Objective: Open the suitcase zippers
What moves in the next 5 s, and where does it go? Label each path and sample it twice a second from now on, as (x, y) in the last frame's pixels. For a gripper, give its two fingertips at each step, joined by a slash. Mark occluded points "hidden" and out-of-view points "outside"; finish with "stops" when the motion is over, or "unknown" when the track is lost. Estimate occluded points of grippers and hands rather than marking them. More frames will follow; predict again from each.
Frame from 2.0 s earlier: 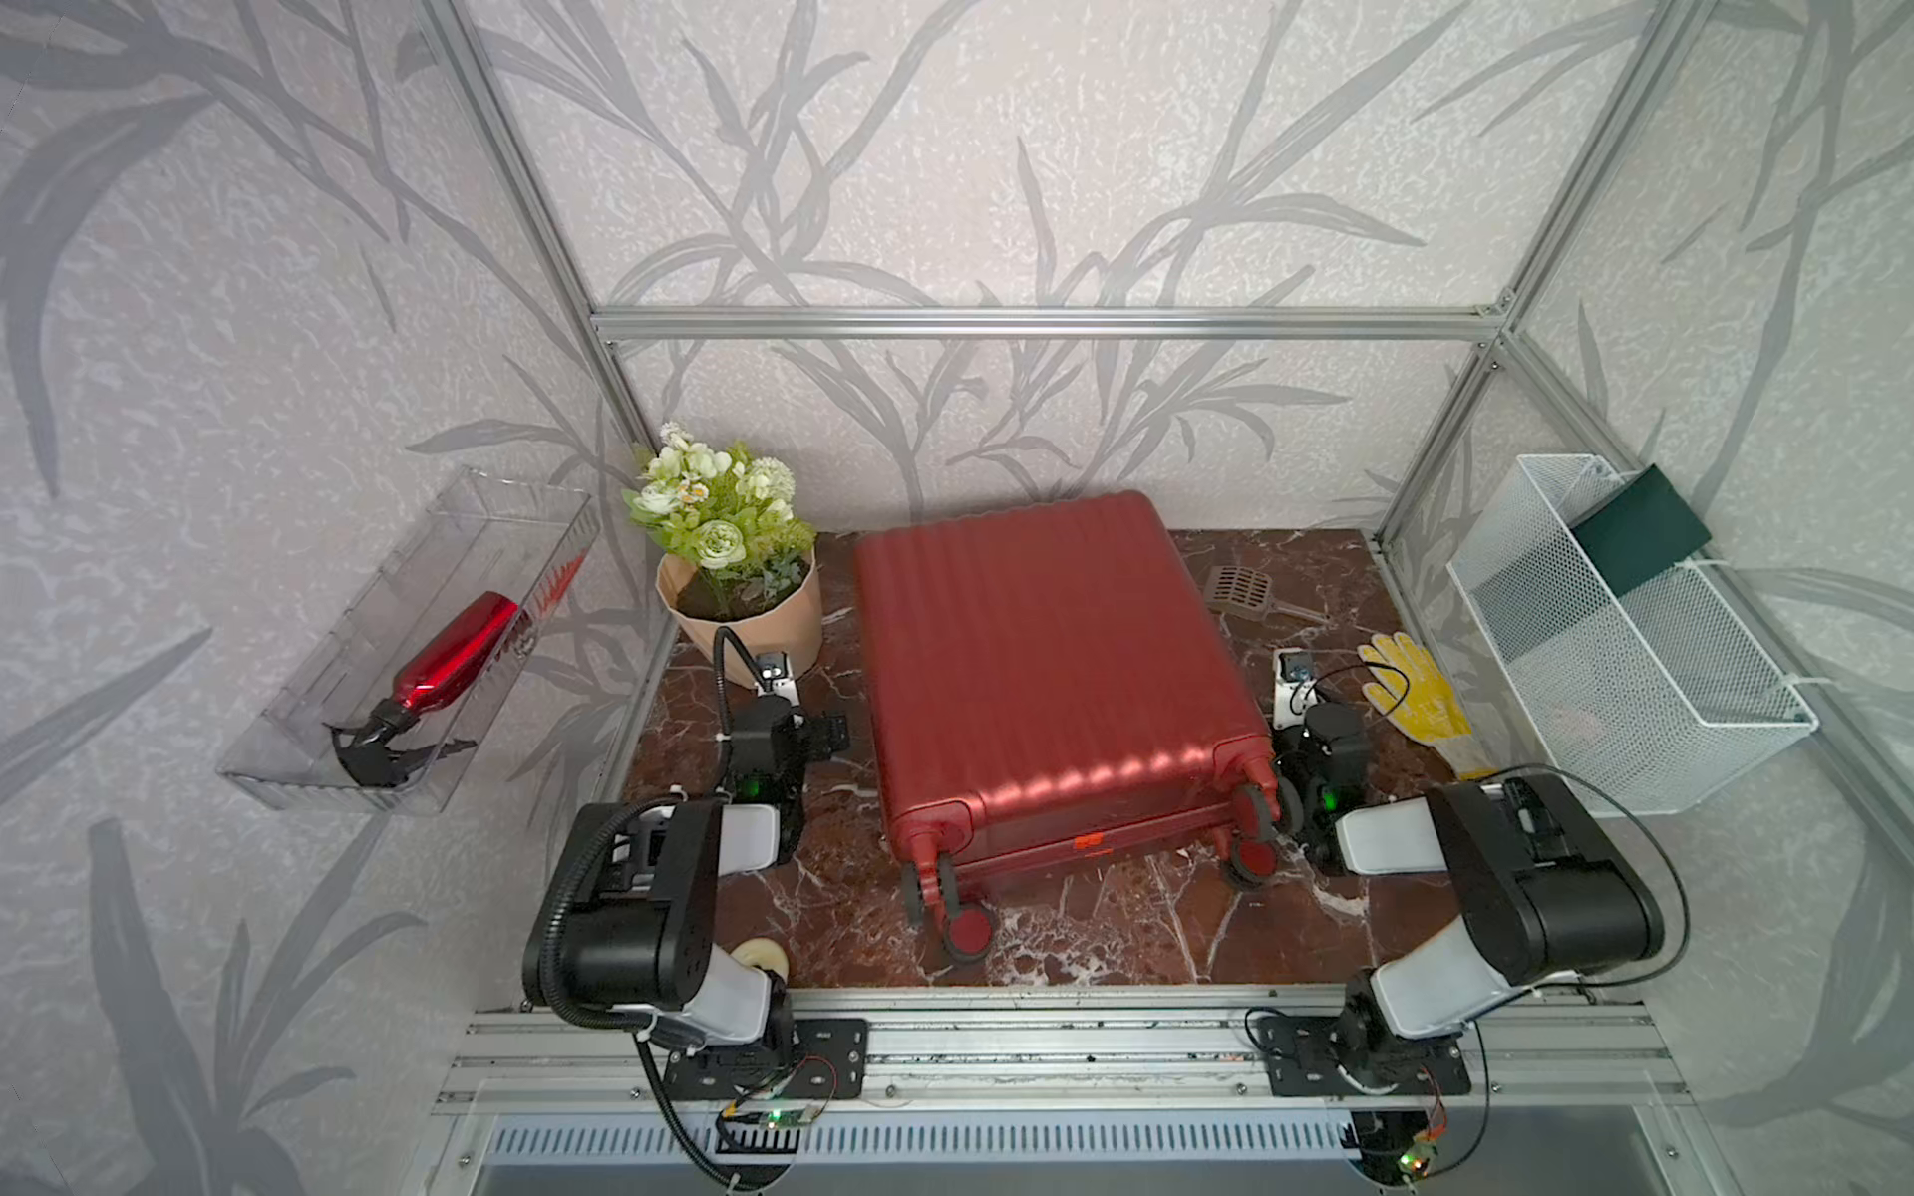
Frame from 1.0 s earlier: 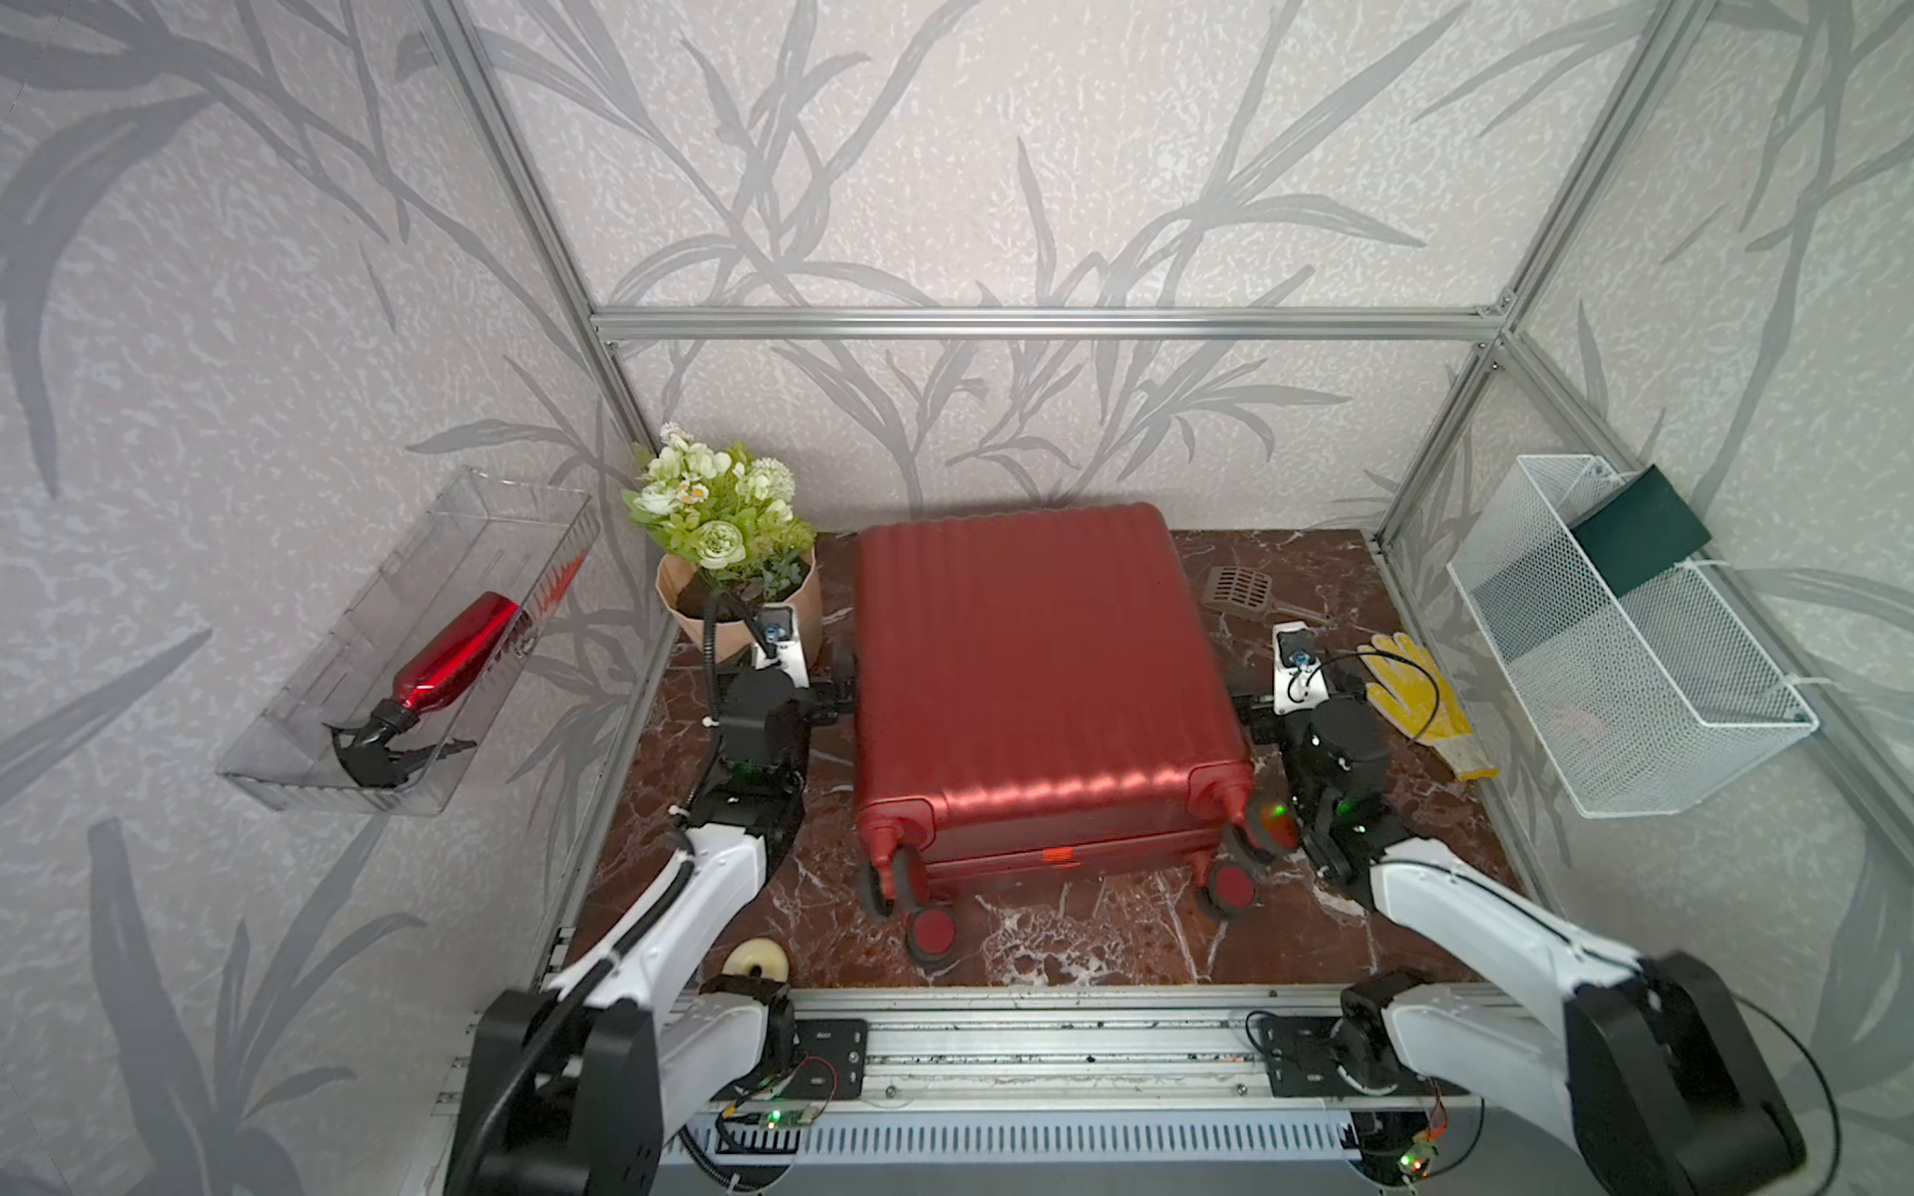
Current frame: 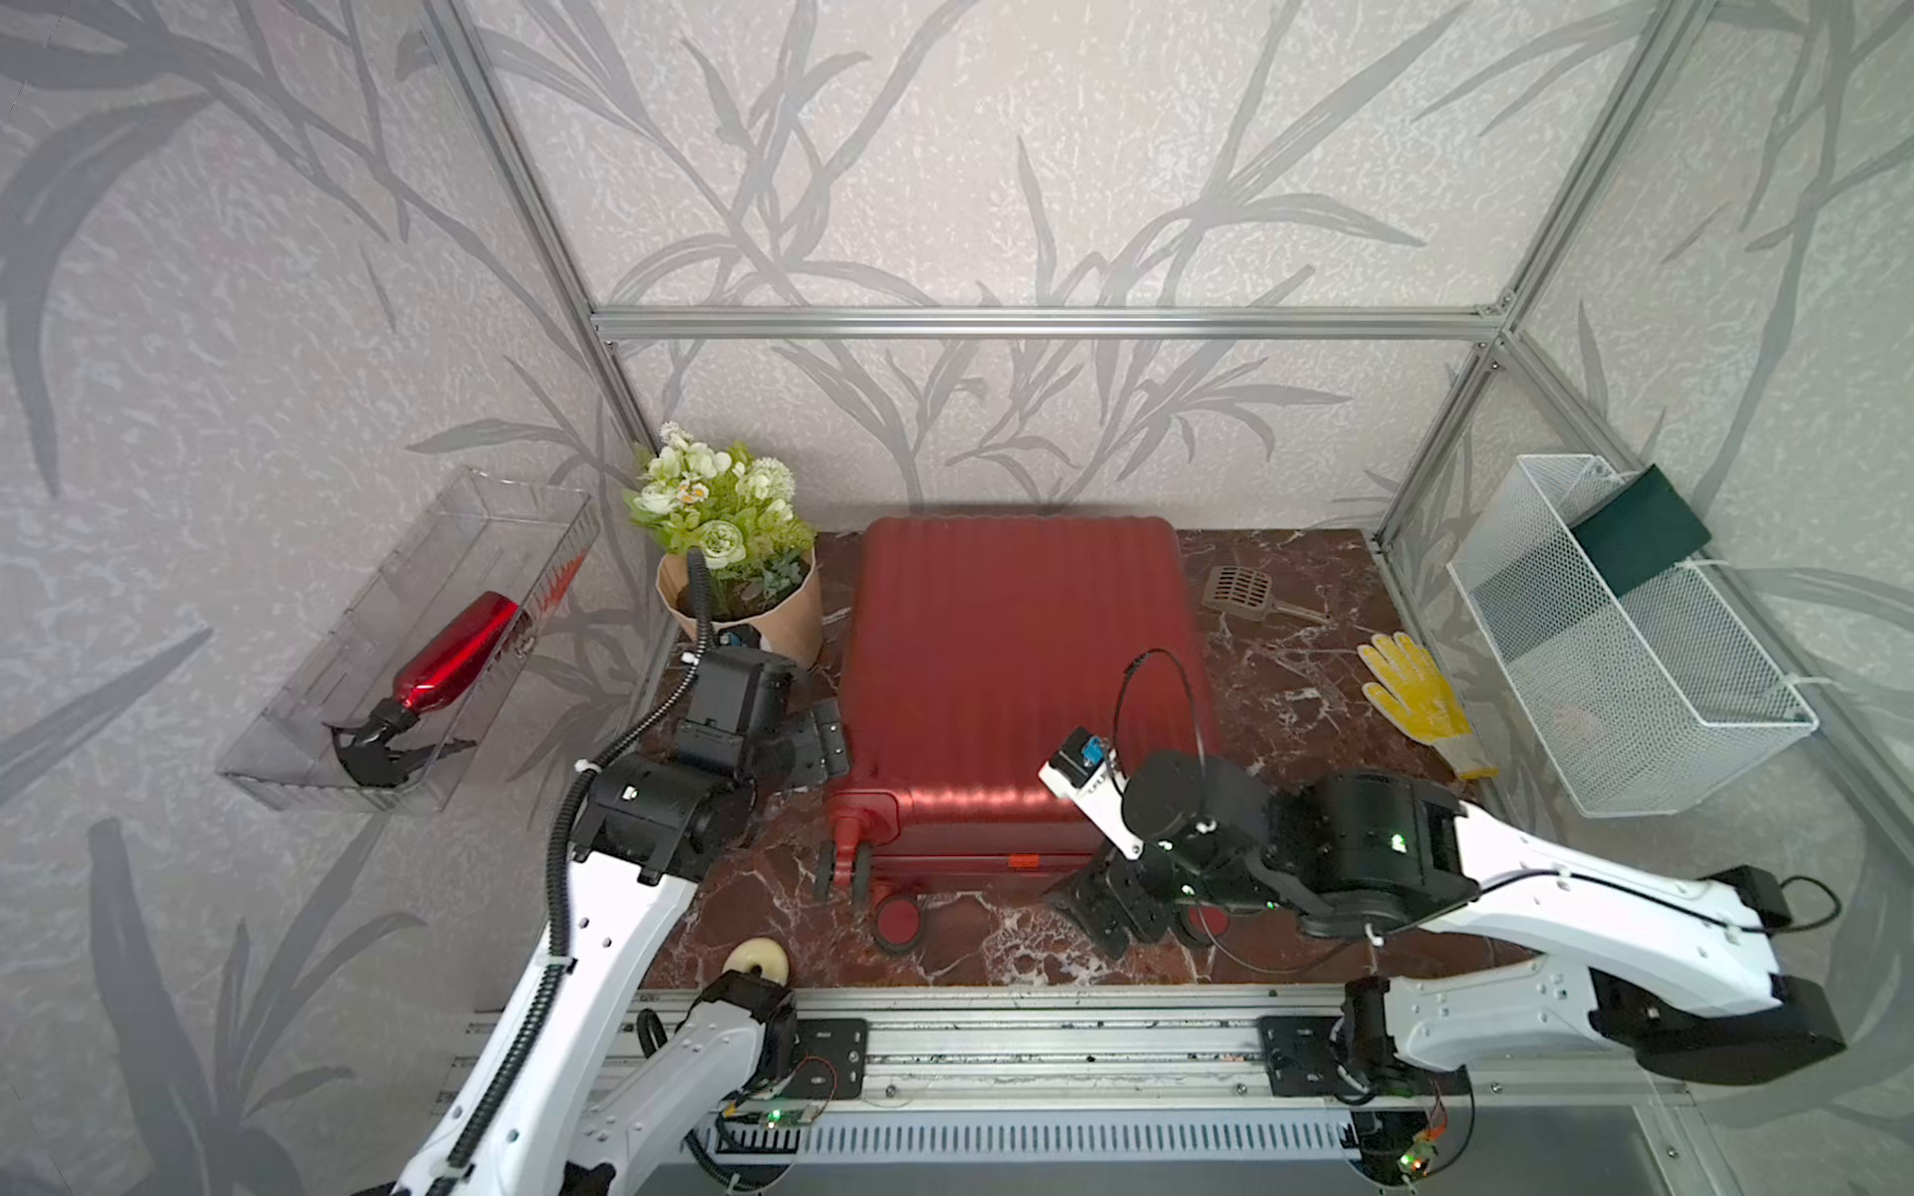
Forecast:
red hard-shell suitcase: (1026, 712) (1043, 688) (1060, 665) (1074, 646) stops
left gripper: (837, 712)/(846, 771) (880, 744)/(882, 797) (923, 776)/(917, 823) (956, 811)/(944, 851) (952, 860)/(940, 889) (960, 867)/(951, 894) (978, 852)/(975, 873) (993, 846)/(993, 864) (999, 843)/(1002, 858) stops
right gripper: (1062, 891)/(1104, 951) (1086, 815)/(1123, 869) (1111, 739)/(1142, 786) (1120, 676)/(1146, 716) (1066, 661)/(1091, 695) (1050, 661)/(1074, 691) (1053, 658)/(1077, 691) (1056, 658)/(1080, 688) (1065, 658)/(1088, 688) (1088, 667)/(1113, 700) (1095, 667)/(1119, 700)

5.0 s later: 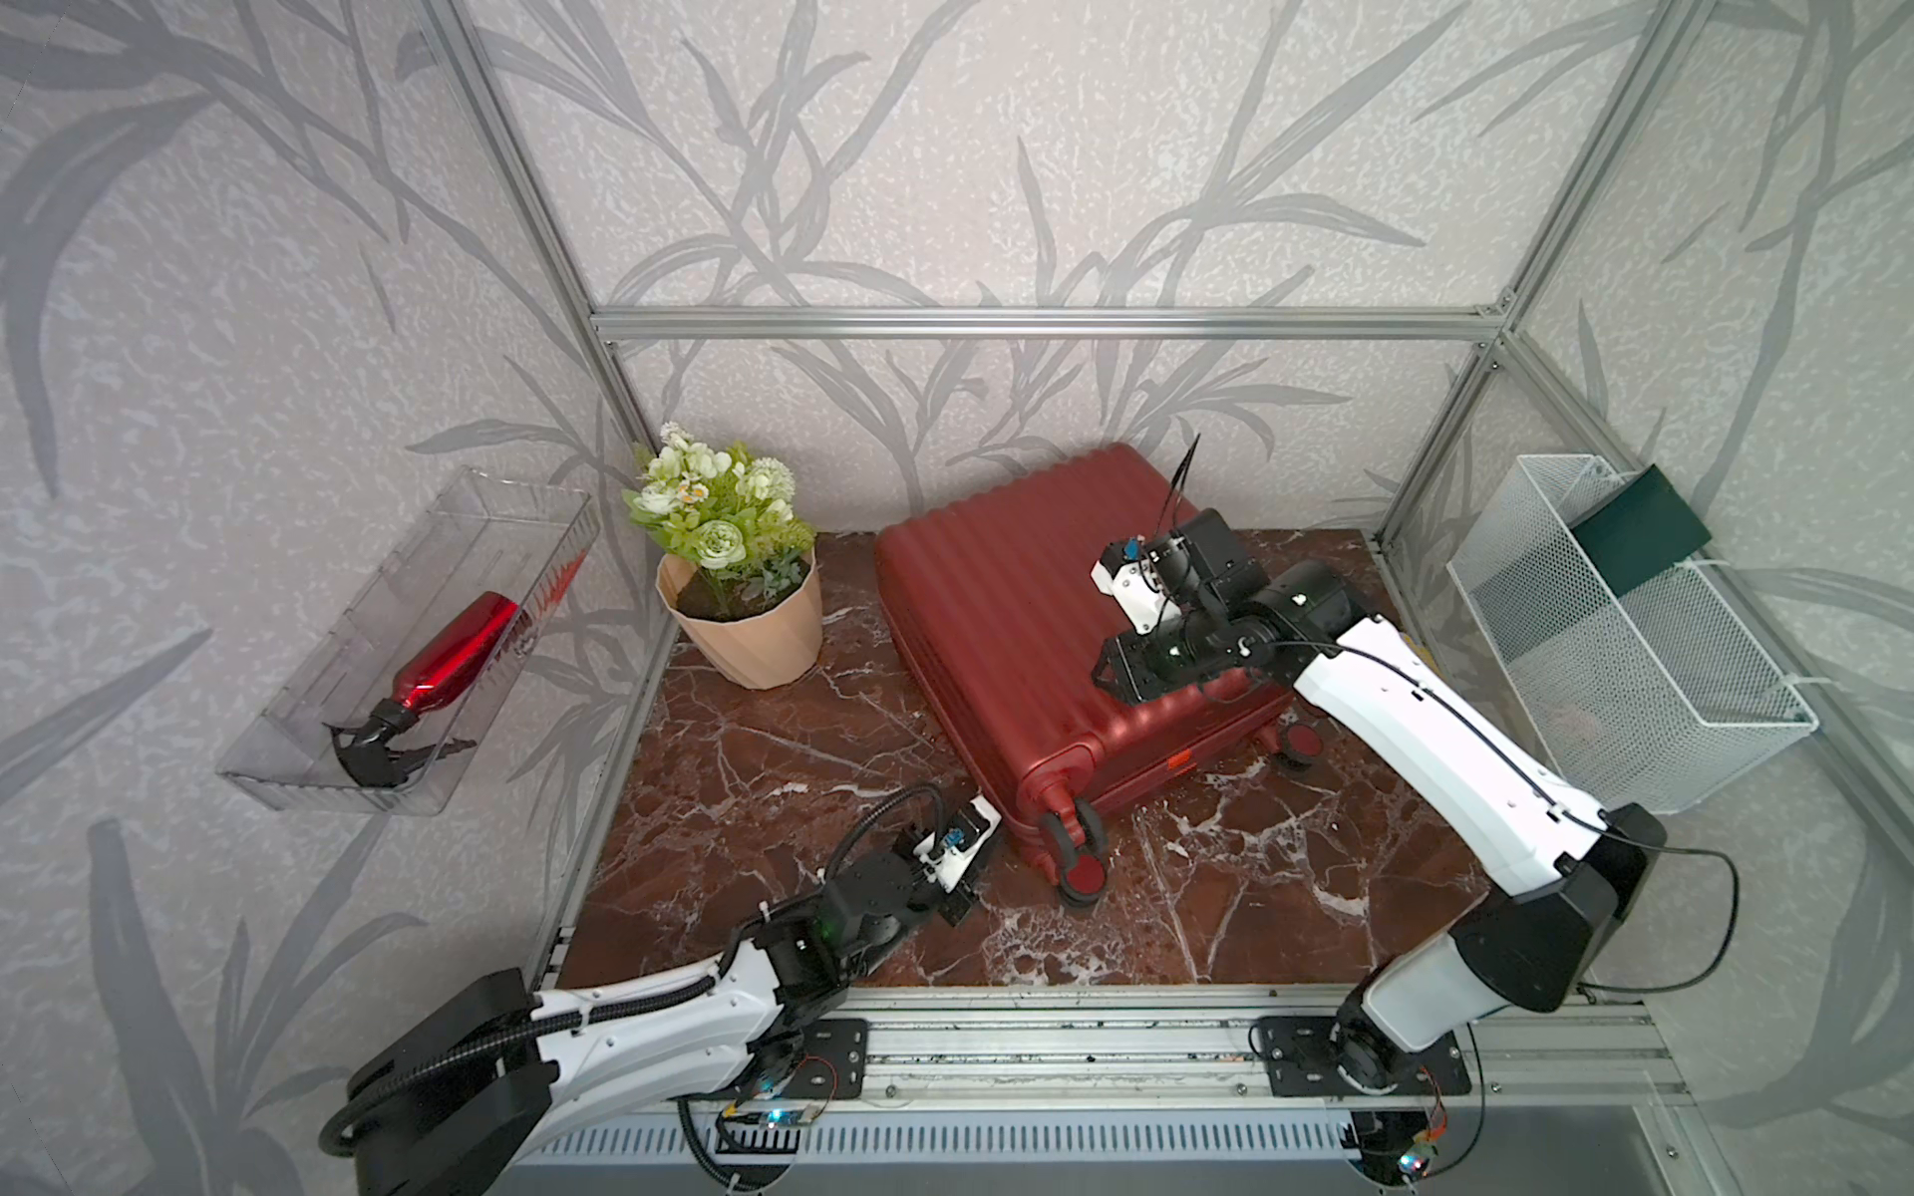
left gripper: (996, 837)/(1002, 849) (991, 830)/(997, 842) (998, 828)/(1004, 840) (1002, 830)/(1008, 842) (997, 836)/(1002, 849) (989, 844)/(992, 861) (981, 852)/(981, 873) (991, 848)/(993, 867) (999, 846)/(1002, 864) (1004, 856)/(1007, 874) (1005, 870)/(1008, 888)
right gripper: (1095, 667)/(1119, 700) (1097, 667)/(1121, 700) (1100, 667)/(1124, 700) (1101, 667)/(1124, 700) (1101, 667)/(1125, 700) (1102, 667)/(1126, 700) (1104, 667)/(1128, 700) (1136, 728)/(1160, 763) (1137, 780)/(1163, 816) (1079, 795)/(1108, 836) (1046, 803)/(1081, 838)

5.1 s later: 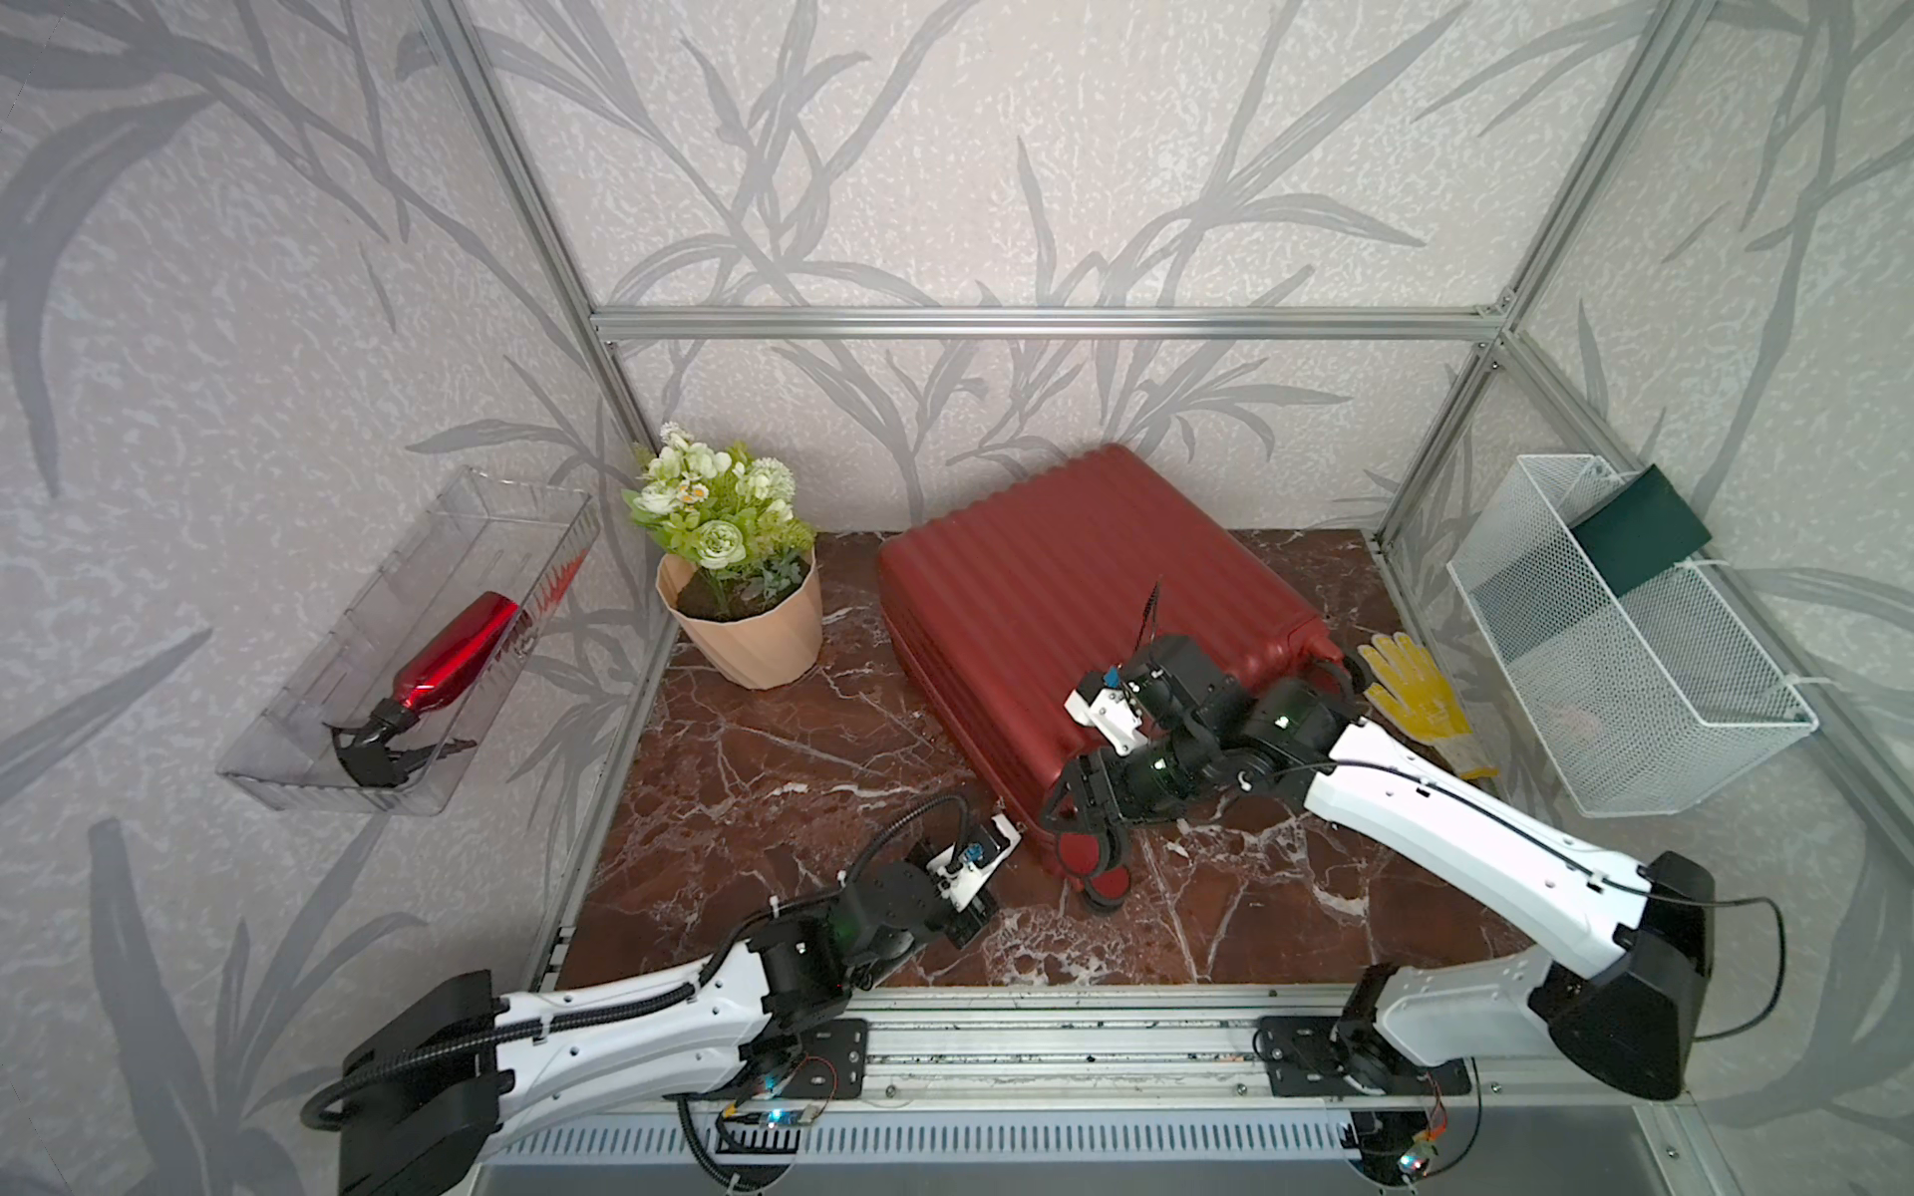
red hard-shell suitcase: (1097, 640) (1097, 640) (1090, 636) (1081, 630) (1068, 622) stops
left gripper: (1005, 873)/(1008, 891) (1011, 879)/(1014, 897) (1019, 891)/(1022, 909) (1016, 886)/(1019, 904) (1014, 872)/(1020, 889) (1034, 860)/(1042, 876) (1057, 858)/(1066, 873) (1062, 856)/(1071, 884) (1031, 745)/(1020, 811) (1014, 670)/(996, 747) (1001, 642)/(988, 716)
right gripper: (1041, 804)/(1077, 837) (1038, 804)/(1074, 837) (1021, 793)/(1057, 825) (986, 772)/(1022, 805) (959, 749)/(993, 783) (1084, 695)/(1110, 733) (1098, 776)/(1107, 810) (1081, 789)/(1087, 822) (1048, 817)/(1054, 839) (1023, 813)/(1032, 825) (1021, 797)/(1030, 808)

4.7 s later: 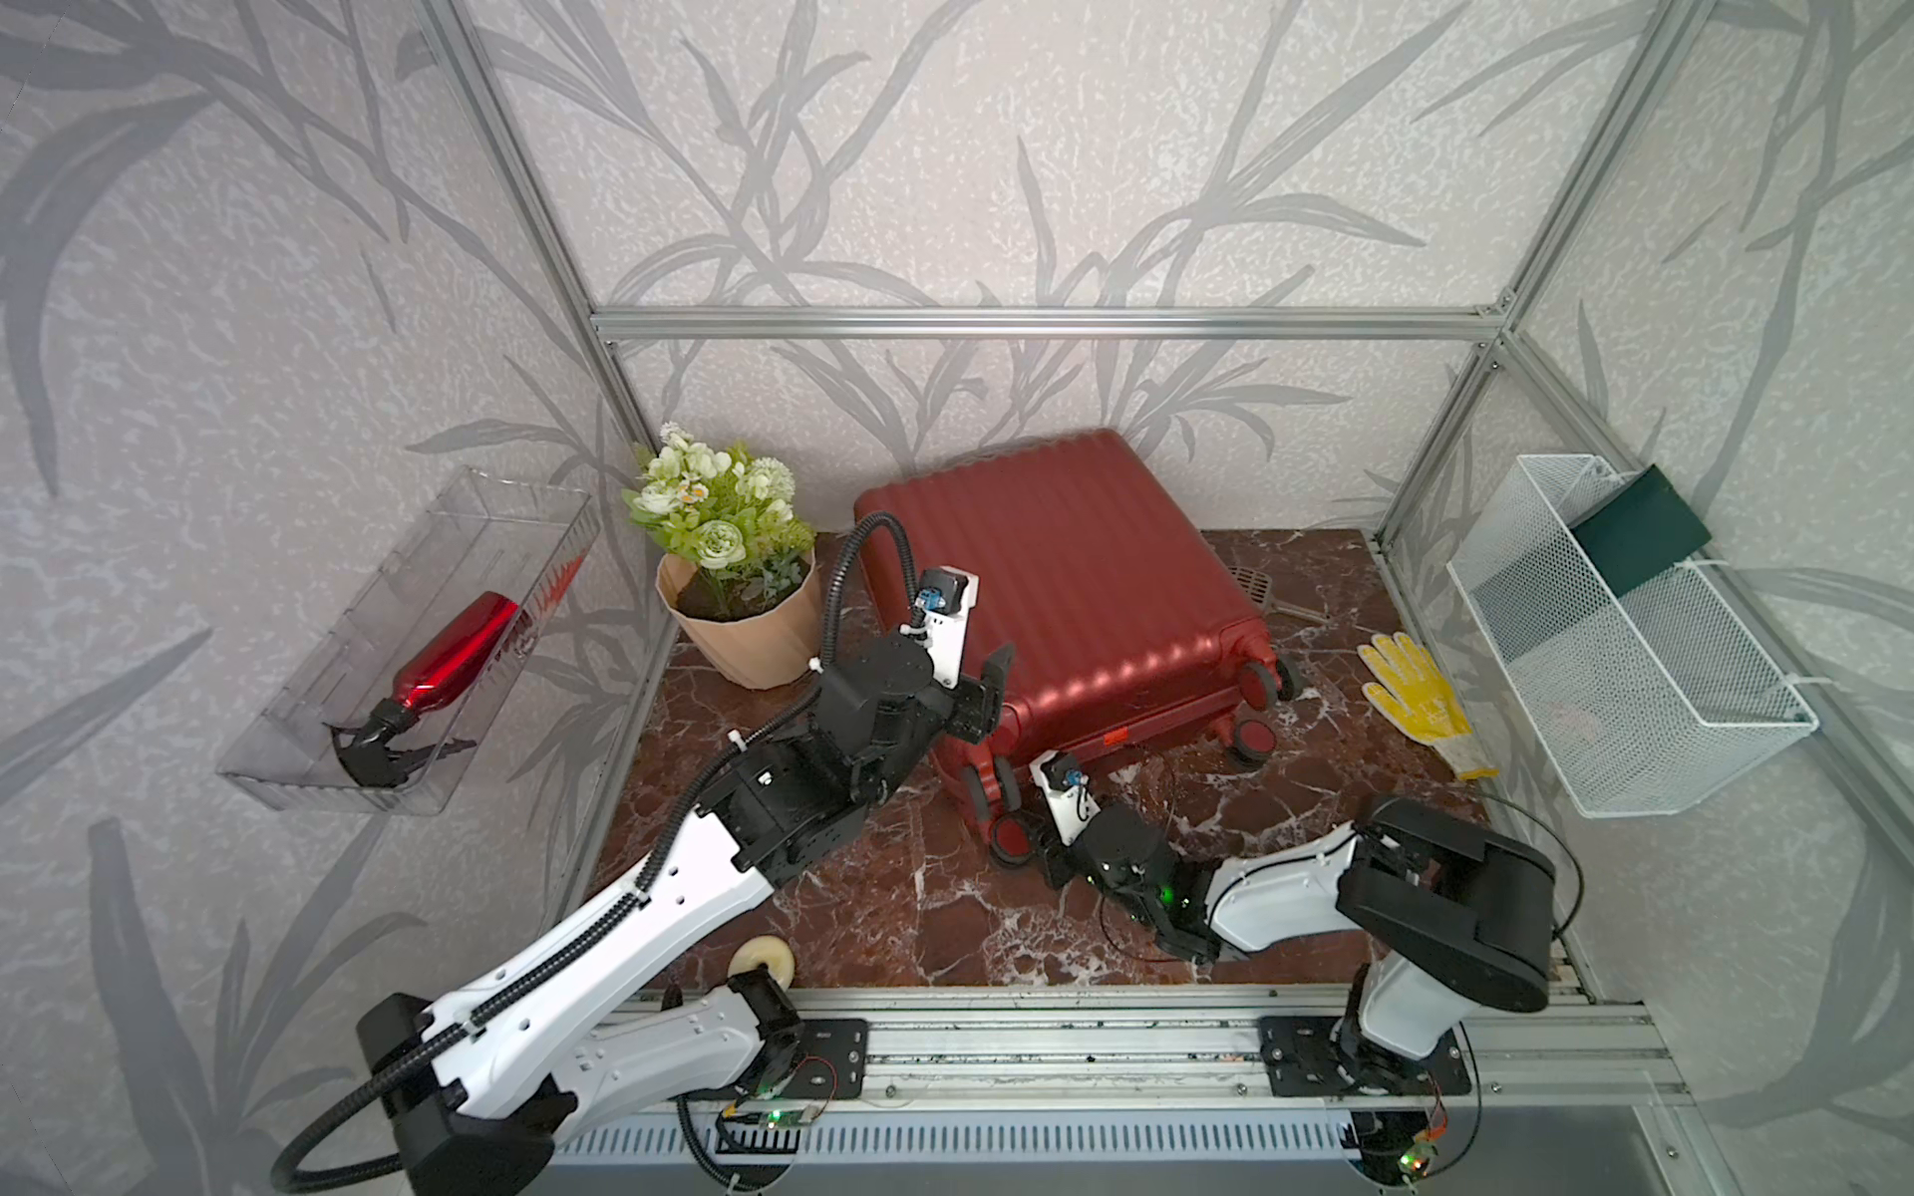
left gripper: (1005, 649)/(990, 727) (999, 637)/(987, 709) (997, 611)/(987, 671) (996, 599)/(988, 652) (1000, 604)/(994, 656) (1030, 656)/(1020, 710) (1041, 716)/(1026, 765) (1021, 739)/(1003, 784) (997, 739)/(980, 782) (1025, 730)/(1008, 769) (1049, 745)/(1027, 787)
right gripper: (1023, 807)/(1032, 819) (1020, 789)/(1029, 801) (1018, 787)/(1027, 799) (1032, 782)/(1041, 794) (1087, 768)/(1096, 780) (1111, 773)/(1120, 785) (1083, 788)/(1092, 800) (1079, 783)/(1088, 795) stops

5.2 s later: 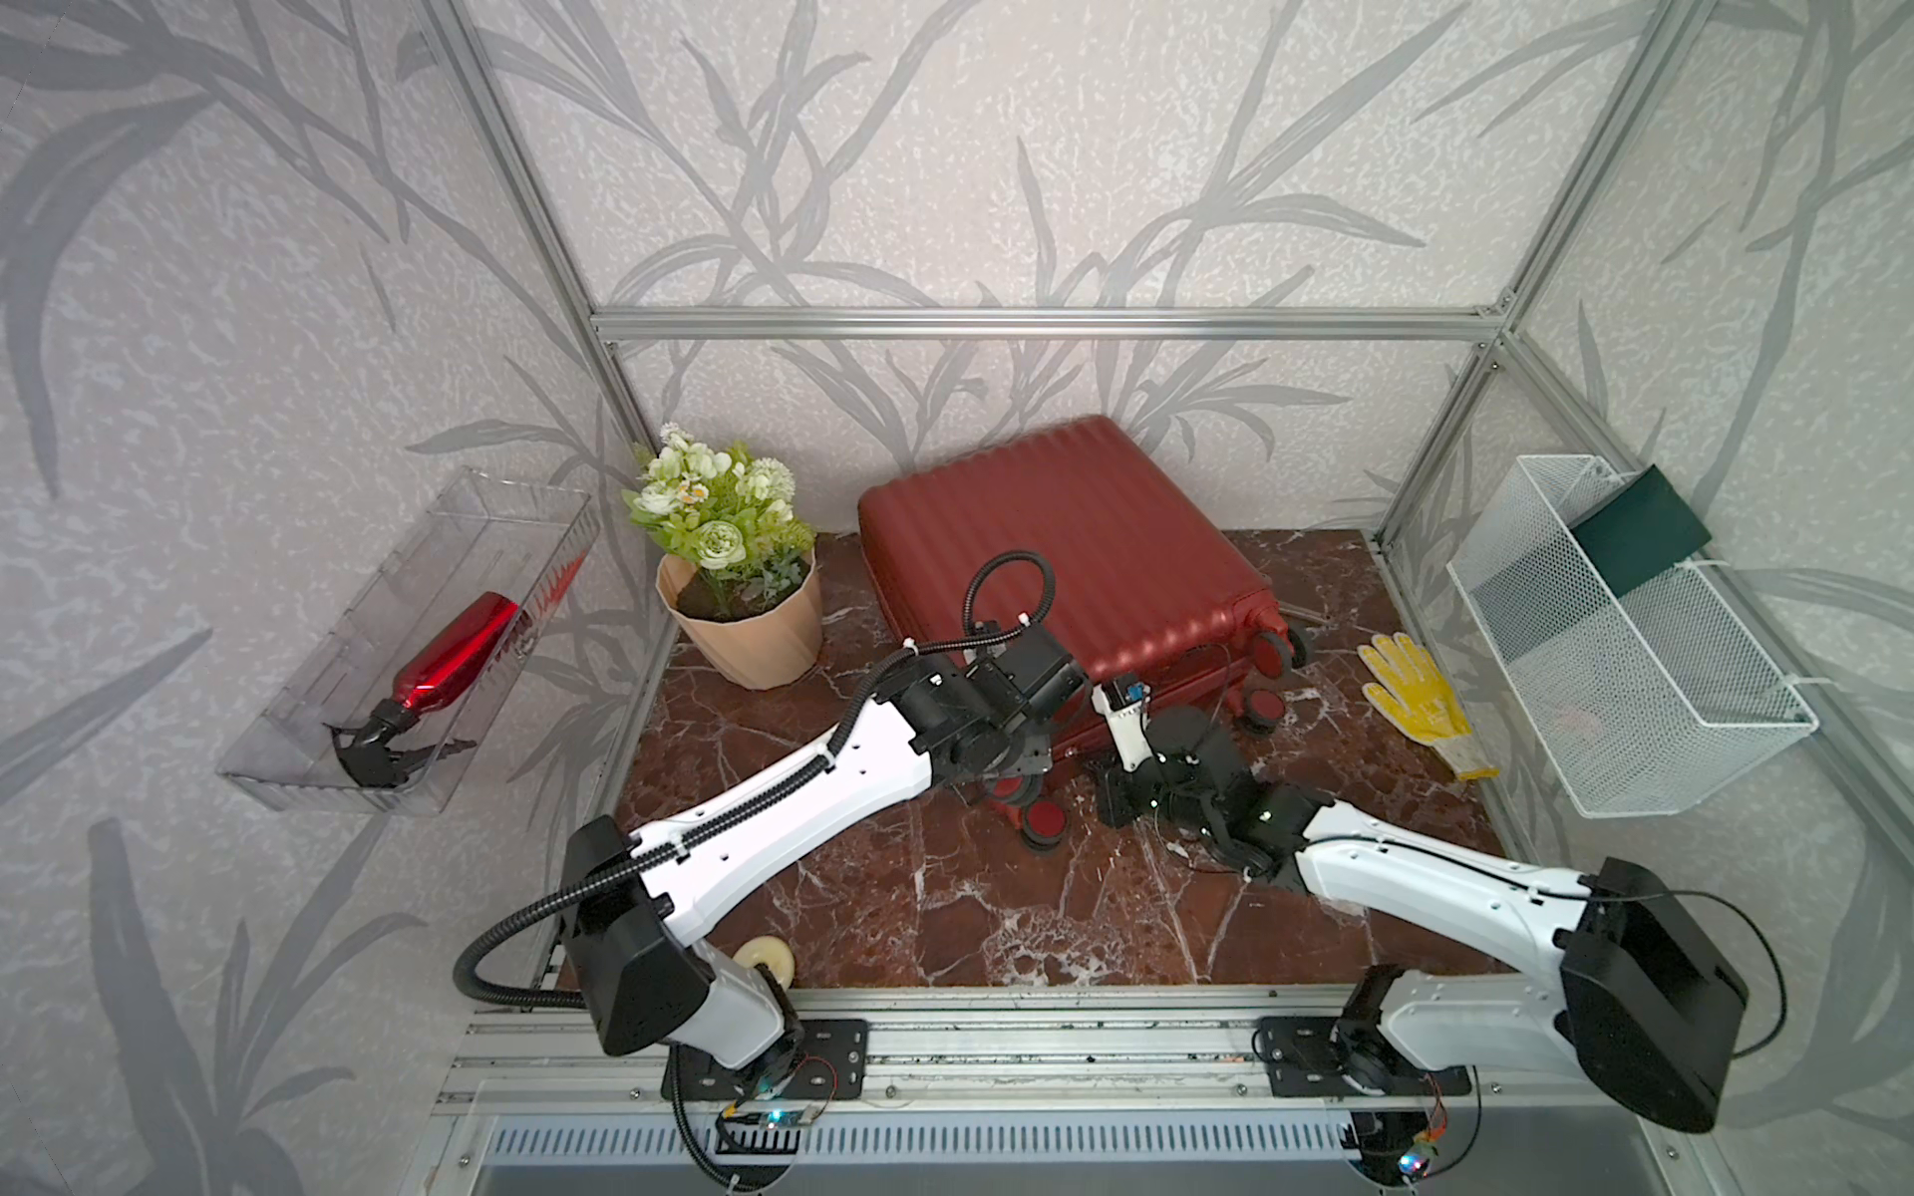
left gripper: (1053, 750)/(1029, 795) (999, 750)/(972, 791) (965, 736)/(938, 775) (940, 722)/(913, 760) (917, 729)/(887, 762) (915, 716)/(888, 754) (923, 678)/(894, 714) (930, 676)/(900, 712) (1047, 741)/(1020, 777) (1119, 782)/(1092, 817) (1118, 797)/(1090, 831)
right gripper: (1088, 771)/(1097, 783) (1114, 762)/(1123, 772) (1137, 765)/(1148, 768) (1158, 770)/(1170, 766) (1177, 760)/(1189, 754) (1203, 796)/(1215, 787) (1216, 815)/(1228, 806) (1228, 813)/(1240, 805) (1173, 841)/(1185, 832) (1147, 854)/(1159, 845) (1156, 834)/(1167, 825)

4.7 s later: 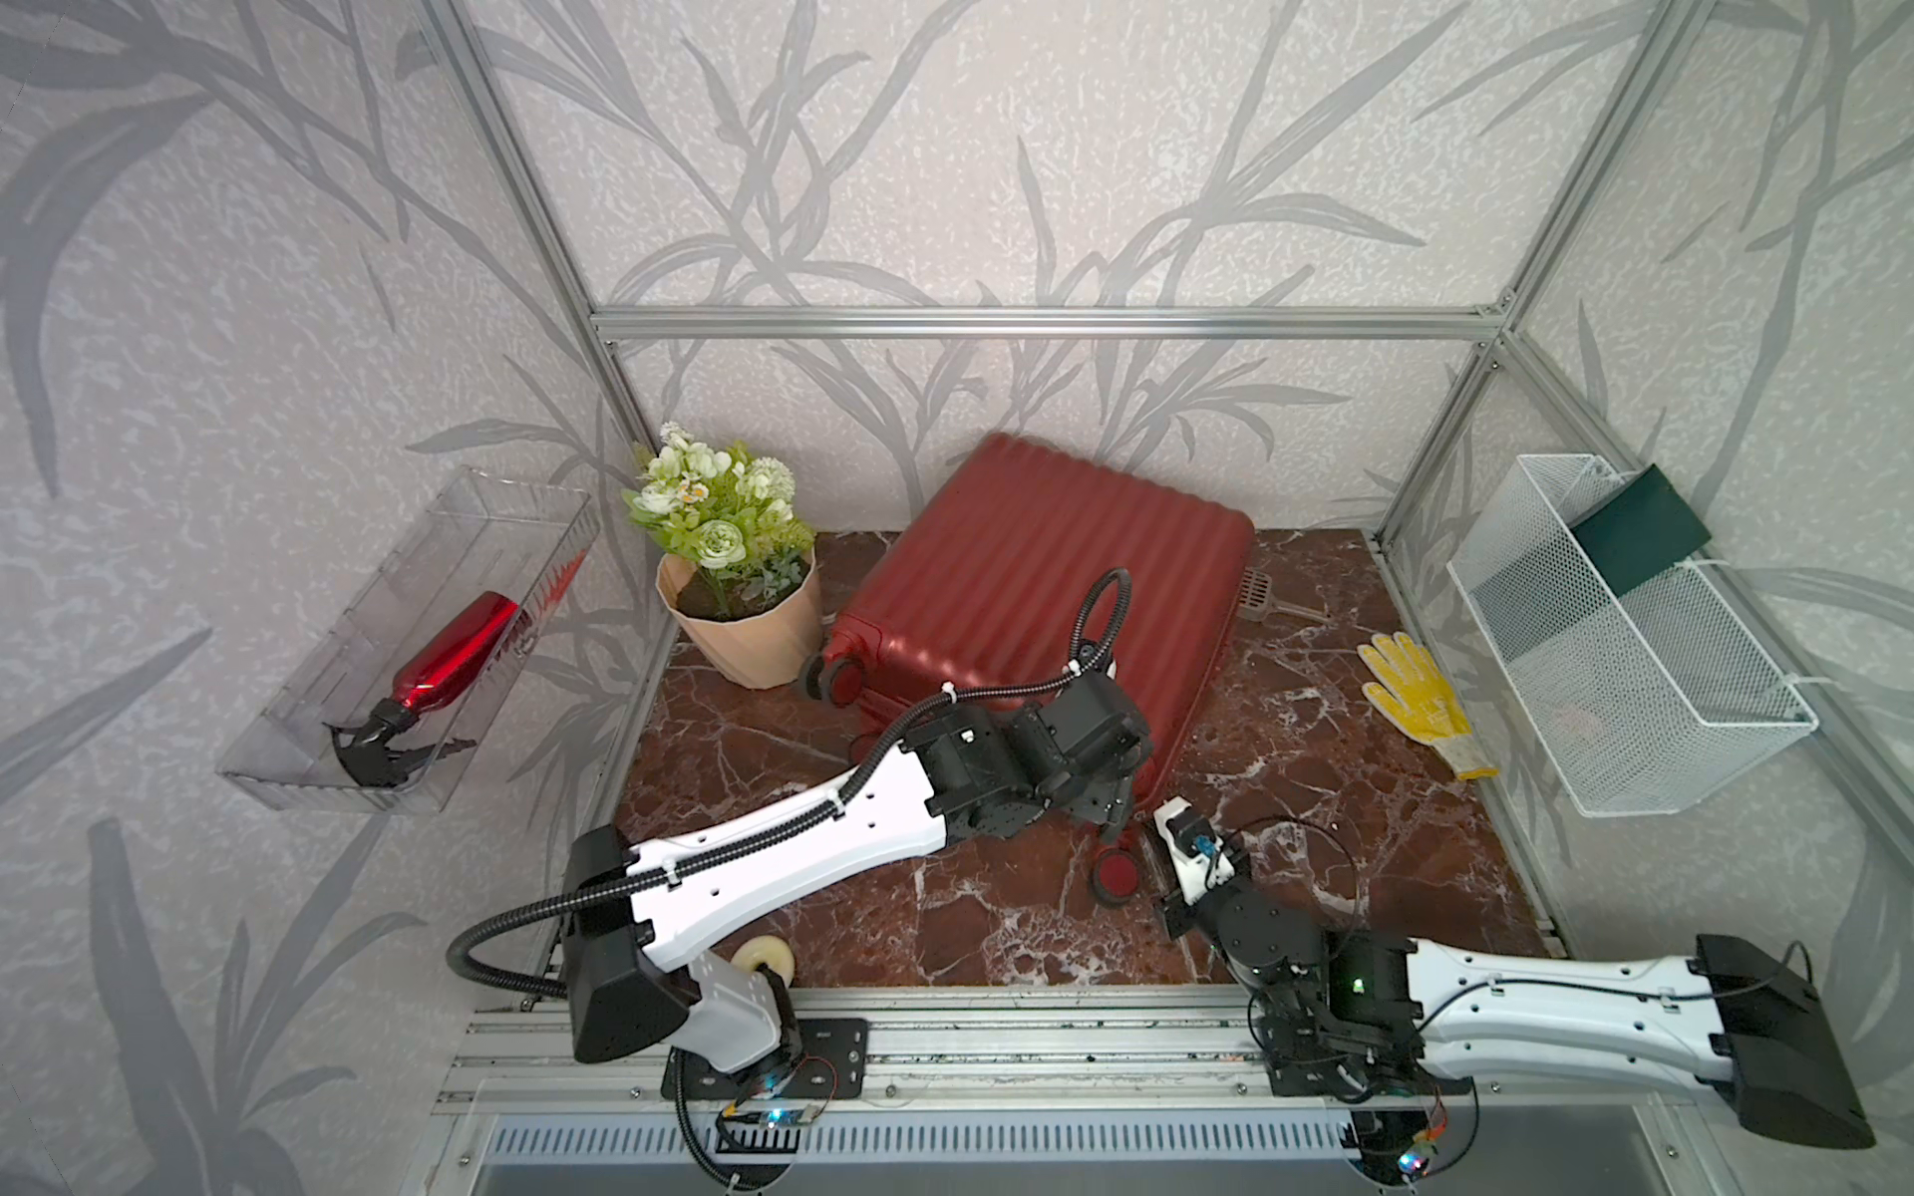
red hard-shell suitcase: (1047, 628) (1044, 631) (1041, 634) (1038, 637) (1044, 641) (1072, 663) (1110, 688) (1123, 673) (1116, 661) (1105, 646) (1105, 640)
left gripper: (1130, 789)/(1104, 822) (1107, 803)/(1078, 839) (1085, 817)/(1052, 856) (1062, 831)/(1026, 873) (974, 756)/(938, 803) (949, 680)/(919, 724) (976, 610)/(953, 648) (1022, 592)/(1003, 628) (988, 684)/(964, 721) (954, 734)/(927, 768) (1022, 651)/(1004, 692)
right gripper: (1148, 852)/(1160, 843) (1162, 817)/(1173, 808) (1176, 782)/(1186, 773) (1190, 747)/(1199, 739) (1218, 707)/(1225, 696) (1239, 733)/(1248, 722) (1247, 794)/(1259, 786) (1218, 814)/(1230, 808) (1195, 815)/(1206, 809) (1159, 815)/(1171, 809) (1145, 816)/(1157, 810)

